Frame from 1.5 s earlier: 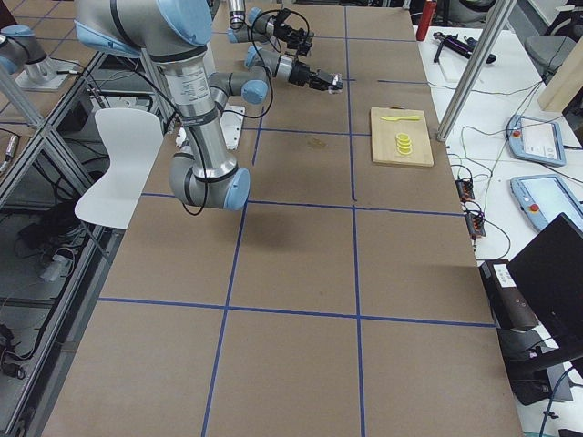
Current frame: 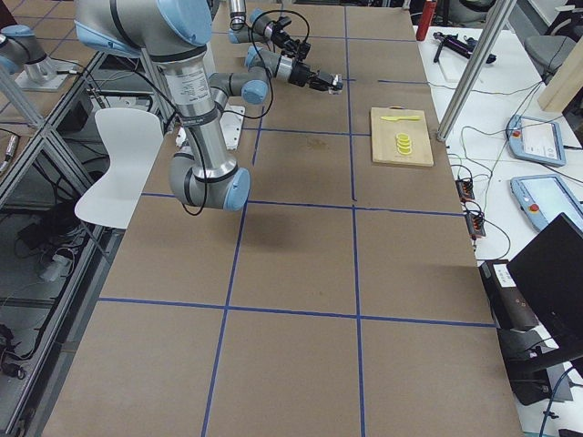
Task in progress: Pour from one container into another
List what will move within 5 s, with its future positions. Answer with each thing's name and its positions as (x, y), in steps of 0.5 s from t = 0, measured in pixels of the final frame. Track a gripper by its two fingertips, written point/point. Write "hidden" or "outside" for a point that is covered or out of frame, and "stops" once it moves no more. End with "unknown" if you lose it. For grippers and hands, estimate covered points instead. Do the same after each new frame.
robot's left gripper: (300, 65)/(297, 66) (300, 66)/(297, 67) (300, 67)/(297, 68) (300, 68)/(297, 69) (300, 69)/(297, 71) (302, 69)/(299, 71) (306, 65)/(304, 67) (311, 61)/(309, 63) stops

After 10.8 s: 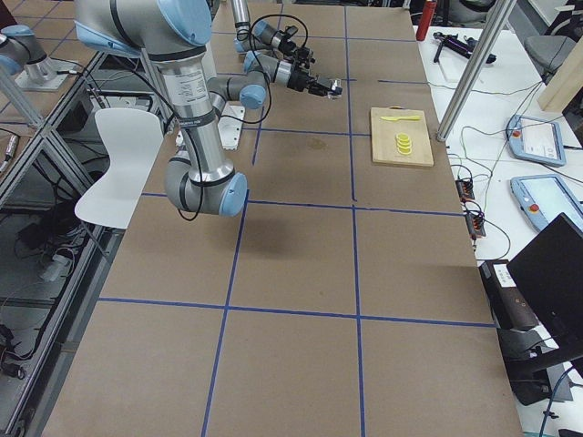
robot's left gripper: (309, 69)/(304, 74) (309, 65)/(301, 73) (309, 63)/(301, 71) (310, 59)/(302, 66) (313, 54)/(305, 62) (317, 49)/(307, 57) (332, 40)/(320, 48) (346, 21)/(336, 31) (348, 3)/(341, 15) (333, 3)/(330, 13) outside/(322, 7)

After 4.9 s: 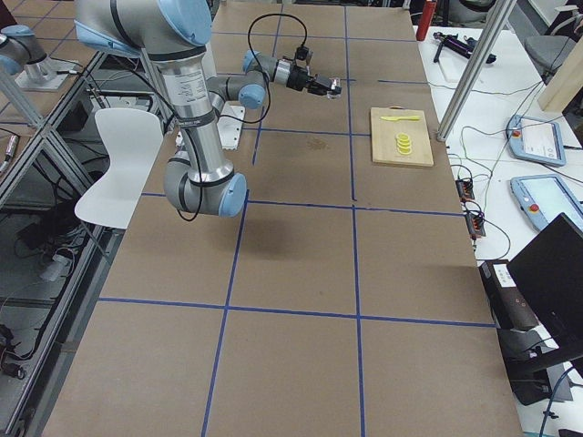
small clear glass cup: (333, 88) (333, 92) (327, 117) (321, 144) (318, 166) (316, 187) (313, 196) (310, 197) (307, 199) (306, 202) (305, 205)
robot's right gripper: (337, 96)/(341, 92) (336, 98)/(339, 96) (333, 117)/(336, 120) (329, 146)/(330, 153) (323, 181)/(324, 191) (322, 192)/(323, 202) (319, 195)/(320, 204) (316, 196)/(316, 206) (312, 196)/(313, 206) (311, 200)/(312, 210) (311, 201)/(311, 211)

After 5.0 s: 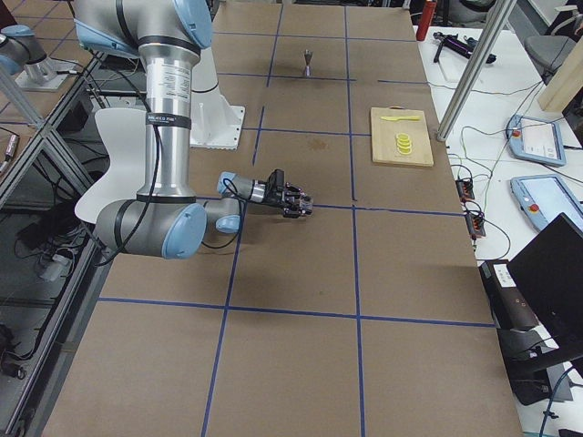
robot's right gripper: (311, 201)/(311, 212) (308, 195)/(308, 214) (310, 193)/(310, 212) (316, 183)/(318, 201) (334, 185)/(337, 203) (350, 195)/(355, 213) (347, 223)/(358, 243) (325, 253)/(333, 281) (286, 281)/(288, 312) (275, 287)/(277, 318) (275, 283)/(276, 315)

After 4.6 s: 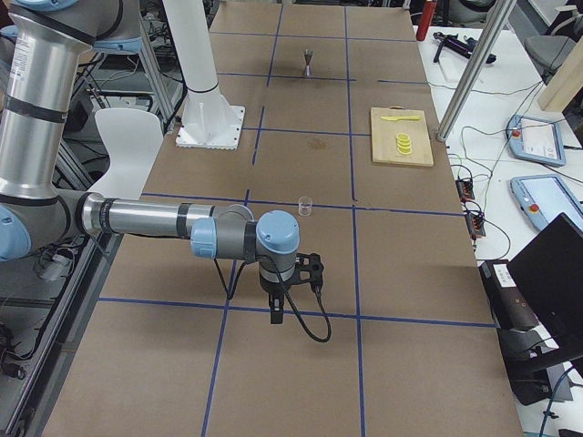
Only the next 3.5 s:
robot's right gripper: (275, 286)/(276, 317) (273, 284)/(274, 316) (272, 287)/(272, 319) (279, 284)/(275, 315) (286, 277)/(284, 309) stops

